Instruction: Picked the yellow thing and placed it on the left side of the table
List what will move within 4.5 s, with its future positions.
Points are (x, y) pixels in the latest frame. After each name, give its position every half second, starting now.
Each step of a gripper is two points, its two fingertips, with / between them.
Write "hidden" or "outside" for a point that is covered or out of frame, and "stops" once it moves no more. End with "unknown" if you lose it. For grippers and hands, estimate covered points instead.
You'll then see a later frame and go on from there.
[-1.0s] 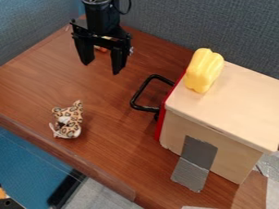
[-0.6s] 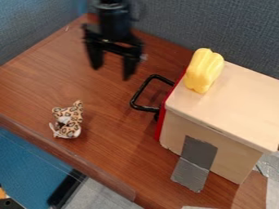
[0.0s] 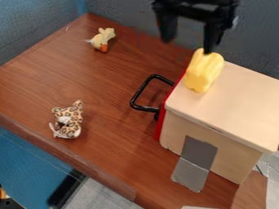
yellow toy bell pepper: (204, 70) (204, 70) (208, 72) (207, 71) (204, 69) (165, 56) (112, 46) (122, 46) (126, 56) (131, 65)
black robot gripper: (167, 42)/(207, 54) (188, 63)/(227, 78) (185, 70)/(221, 88) (181, 72)/(215, 91) (180, 74)/(208, 91) (145, 62)/(173, 74) (96, 57)/(120, 65) (107, 57)/(130, 63) (110, 64)/(133, 72) (112, 72)/(137, 82)

